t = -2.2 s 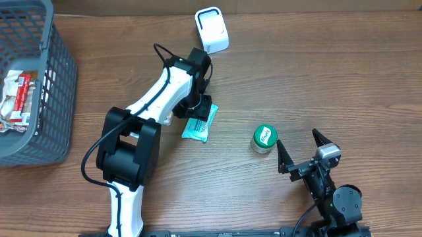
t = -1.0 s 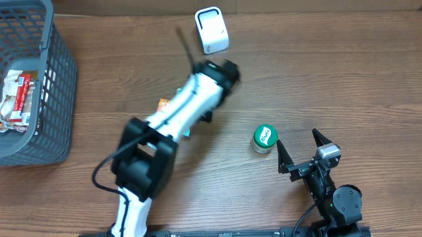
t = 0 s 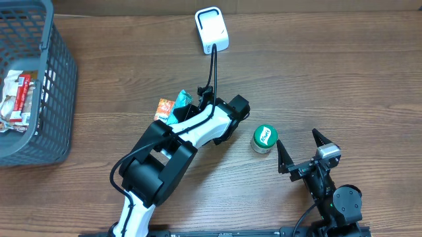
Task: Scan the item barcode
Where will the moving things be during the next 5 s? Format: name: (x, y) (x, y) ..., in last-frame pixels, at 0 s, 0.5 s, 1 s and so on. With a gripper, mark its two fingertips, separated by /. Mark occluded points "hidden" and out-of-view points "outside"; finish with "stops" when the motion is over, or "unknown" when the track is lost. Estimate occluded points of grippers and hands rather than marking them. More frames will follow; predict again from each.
teal packet: (179, 109) (182, 111) (183, 111) (189, 115) (193, 123) (193, 123) (194, 125) (195, 126) (197, 128) (199, 128) (201, 127)
robot's left gripper: (177, 113)/(177, 113) (179, 116)/(183, 118) (185, 114)/(189, 116) (194, 118)/(194, 119) (204, 109)/(205, 109) (192, 117)/(193, 117) (198, 127)/(198, 128) (201, 116)/(202, 116) (201, 127)/(201, 127) (202, 124)/(208, 125) (189, 122)/(195, 122)

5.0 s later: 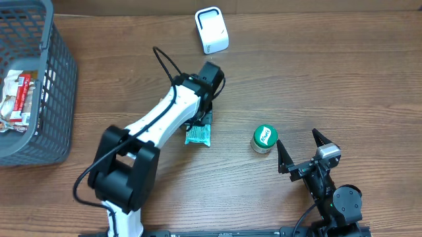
teal packet: (199, 127) (219, 128) (225, 128) stops
small orange box: hidden (165, 112) (165, 112) (165, 112) (166, 113) (166, 113) (167, 113) (163, 114) (166, 115) (171, 116) (176, 117)
robot's left gripper: (189, 120)/(195, 121) (217, 130)/(223, 130) (173, 95)/(193, 95) (141, 102)/(157, 102) (151, 112)/(165, 112) (152, 110)/(164, 110) (159, 115)/(165, 115) (155, 118)/(155, 118) (169, 114)/(169, 114) (171, 121)/(173, 122) (168, 120)/(178, 125)

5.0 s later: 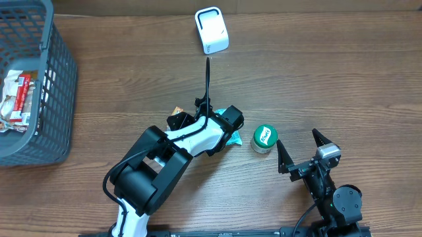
small orange box: (176, 117) (175, 120) (175, 122) (175, 122) hidden hidden (197, 126) stops
robot's left gripper: (168, 120)/(178, 125) (163, 110)/(188, 114) (162, 116)/(185, 121) (175, 126)/(178, 127) (191, 131)/(199, 133) (192, 135)/(203, 136) (187, 115)/(208, 117) (102, 28)/(143, 28) outside/(10, 32) outside/(0, 68) (3, 100)/(37, 94)

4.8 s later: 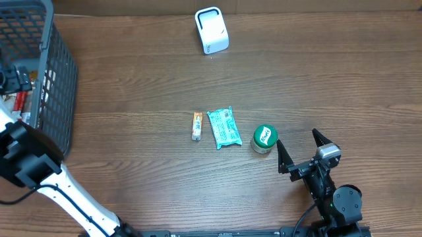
snack pouch with red label: (20, 101) (20, 101) (19, 100) (8, 73) (20, 48) (63, 69) (111, 101) (160, 132) stops
robot's left gripper: outside/(28, 87) (13, 105)/(45, 100) (29, 104)/(33, 103) (9, 76)/(10, 76) outside (119, 68)/(121, 68) (165, 115)/(167, 115) (158, 132)/(175, 128) (153, 127)/(173, 125) (150, 131)/(168, 129) (141, 133)/(160, 132)

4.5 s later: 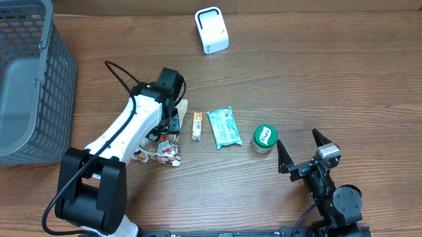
robot's left gripper: (150, 131)/(168, 129) (141, 133)/(160, 132) (118, 109)/(142, 103) (88, 97)/(122, 82) stops
robot's right gripper: (279, 142)/(312, 131) (279, 142)/(312, 131) (279, 142)/(312, 131) (279, 142)/(312, 131) (279, 142)/(312, 131) (277, 143)/(309, 131) (294, 148)/(330, 135) (313, 140)/(357, 133) (282, 122)/(321, 119) (278, 112)/(315, 120) (267, 121)/(300, 129)

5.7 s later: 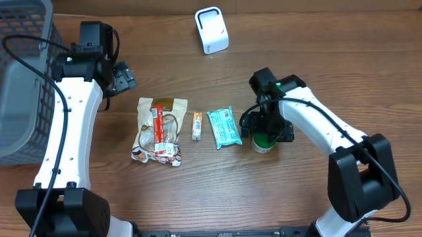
green-lidded jar: (264, 139) (264, 139) (264, 139) (264, 139) (263, 138) (262, 123) (265, 91) (236, 49) (214, 20) (209, 10) (210, 11)
robot's right gripper: (245, 138)/(276, 140) (248, 142)/(276, 143) (249, 142)/(276, 144) (253, 146)/(275, 147) (252, 143)/(275, 144) (252, 129)/(272, 129) (251, 96)/(273, 94) (222, 48)/(242, 45) (203, 18)/(221, 14) (201, 8)/(219, 5) (203, 12)/(220, 10)

